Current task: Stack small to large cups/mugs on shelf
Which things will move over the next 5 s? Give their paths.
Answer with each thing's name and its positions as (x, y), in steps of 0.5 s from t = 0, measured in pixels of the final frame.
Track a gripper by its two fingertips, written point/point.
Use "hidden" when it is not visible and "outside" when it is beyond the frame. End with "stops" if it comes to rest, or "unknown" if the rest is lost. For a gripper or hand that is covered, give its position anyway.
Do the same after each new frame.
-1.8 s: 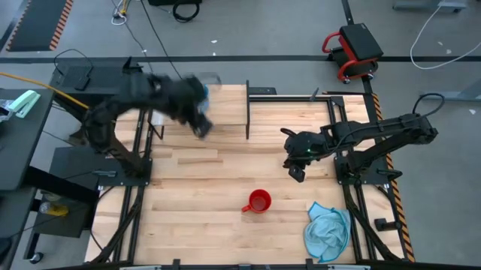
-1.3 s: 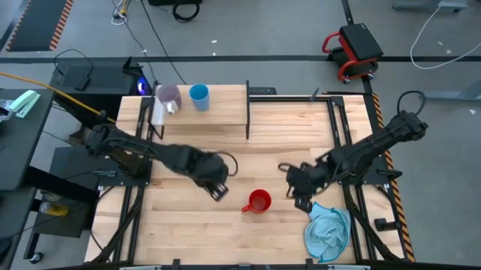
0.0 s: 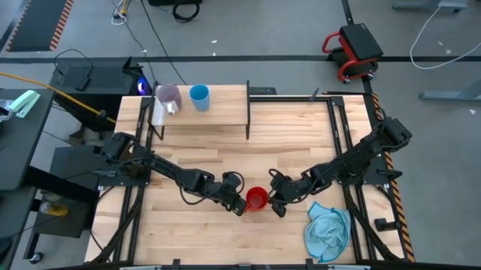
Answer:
red mug: (256, 200) (253, 195) (254, 193) (260, 194) (265, 194) (265, 194) (264, 194) (261, 196) stops
robot's left gripper: (244, 204)/(244, 204) (246, 202)/(247, 203) (245, 199)/(246, 199) (240, 194)/(241, 194) (238, 184)/(239, 185) (239, 191)/(240, 192) (244, 198)/(244, 198) (245, 201)/(245, 201) (244, 200)/(245, 200) (241, 219)/(241, 219) (253, 209)/(254, 209)
robot's right gripper: (268, 202)/(268, 201) (261, 187)/(262, 187) (265, 183)/(265, 183) (270, 169)/(270, 169) (288, 194)/(288, 194) (283, 195)/(283, 195) (281, 170)/(281, 170) (279, 187)/(279, 187) (279, 201)/(279, 201) (275, 180)/(275, 180) (272, 196)/(272, 196)

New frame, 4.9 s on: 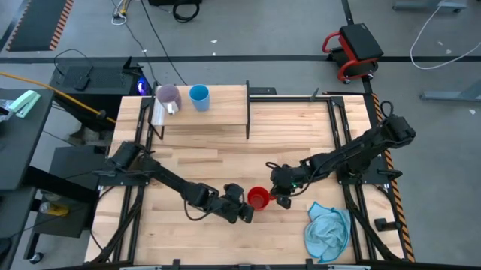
red mug: (259, 199) (260, 196) (262, 194) (263, 191) (264, 191) (261, 188) stops
robot's left gripper: (252, 211)/(253, 211) (252, 204)/(252, 205) (252, 199)/(252, 200) (253, 195)/(253, 196) (247, 193)/(248, 194) (246, 207)/(247, 208) (254, 207)/(256, 208) (260, 204)/(262, 206) (263, 202)/(265, 204) (264, 199)/(266, 200) (264, 197)/(267, 198)
robot's right gripper: (272, 193)/(272, 193) (271, 205)/(271, 204) (269, 203)/(269, 203) (269, 204)/(269, 204) (274, 201)/(274, 200) (267, 198)/(267, 197) (264, 197)/(264, 196) (268, 199)/(268, 198) (271, 200)/(271, 199) (269, 198)/(269, 197) (266, 202)/(266, 201)

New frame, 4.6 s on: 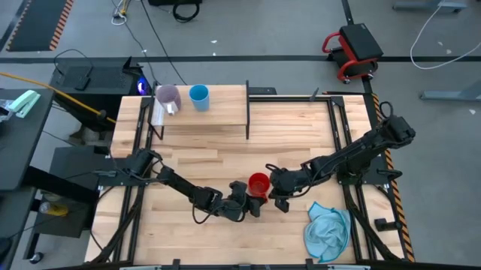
red mug: (259, 186) (261, 185) (262, 184) (266, 178) (271, 163) (260, 138) (250, 118) (246, 124) (240, 144) (230, 136) (228, 118)
robot's left gripper: (264, 199)/(266, 200) (264, 197)/(267, 198) (266, 197)/(267, 197) (269, 193)/(270, 193) (277, 180)/(277, 180) (267, 155)/(268, 155) (255, 132)/(255, 132) (256, 134)/(256, 134) (245, 165)/(245, 165) (234, 147)/(234, 147) (240, 135)/(240, 135)
robot's right gripper: (269, 198)/(269, 197) (266, 202)/(266, 201) (266, 201)/(266, 200) (274, 197)/(274, 197) (300, 190)/(300, 190) (302, 193)/(302, 192) stops

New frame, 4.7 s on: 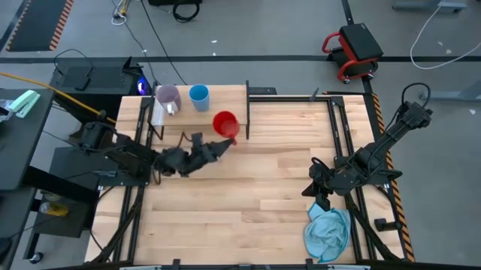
red mug: (226, 125) (230, 113) (228, 105) (228, 104) (228, 104) (228, 104) (227, 105) (227, 106) (227, 102) stops
robot's left gripper: (233, 139)/(233, 139) (237, 126)/(237, 126) (233, 117)/(233, 117) (232, 115)/(232, 115) (231, 116)/(232, 115) (231, 116)/(231, 115) (231, 115)/(232, 114) (232, 115)/(232, 114) (230, 116)/(231, 115) (233, 120)/(234, 119) (236, 134)/(237, 134)
robot's right gripper: (302, 195)/(303, 194) (302, 194)/(302, 194) (301, 193)/(301, 192) (298, 188)/(298, 188) (297, 188)/(298, 188) (297, 188)/(297, 188) (297, 188)/(297, 188) (297, 188)/(297, 188) (297, 188)/(297, 188) (294, 182)/(294, 181) (277, 122)/(277, 122)

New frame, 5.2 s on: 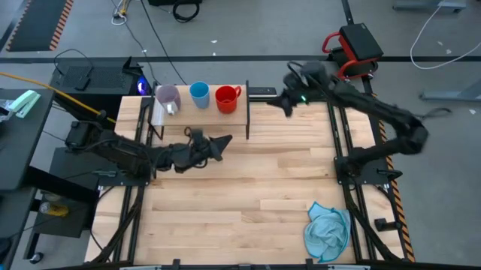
robot's left gripper: (232, 136)/(233, 136) (230, 141)/(230, 141) (231, 143)/(231, 143) (231, 143)/(231, 143) (223, 133)/(223, 133) (217, 120)/(217, 120) (218, 113)/(218, 113) (218, 110)/(218, 110) (217, 109)/(218, 109) (219, 104)/(219, 104) (221, 109)/(221, 109)
robot's right gripper: (268, 104)/(268, 104) (244, 80)/(244, 80) (243, 79)/(243, 79) (237, 87)/(237, 87) (237, 95)/(237, 95) (240, 95)/(240, 95) (236, 98)/(236, 98) (237, 105)/(237, 105) (235, 115)/(235, 115) (232, 115)/(232, 115) (237, 113)/(237, 113)

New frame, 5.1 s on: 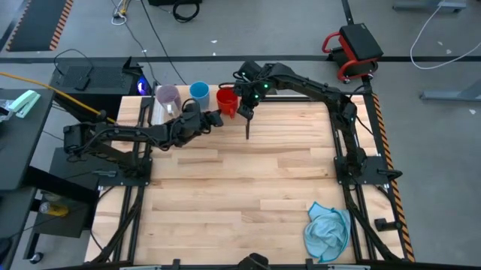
robot's left gripper: (221, 110)/(221, 110) (219, 107)/(219, 107) (221, 109)/(221, 109) (219, 114)/(219, 114) (203, 112)/(204, 112) (192, 114)/(193, 115) (193, 118)/(193, 118) (199, 136)/(199, 136) (207, 147)/(207, 147) (209, 146)/(210, 148) (184, 128)/(184, 128)
robot's right gripper: (237, 113)/(238, 113) (231, 118)/(231, 118) (234, 115)/(234, 115) (246, 111)/(246, 111) (278, 95)/(278, 95) (314, 95)/(314, 94) (323, 113)/(323, 113) (345, 122)/(345, 121) (344, 151)/(344, 151) (339, 155)/(338, 155) (338, 157)/(338, 157)

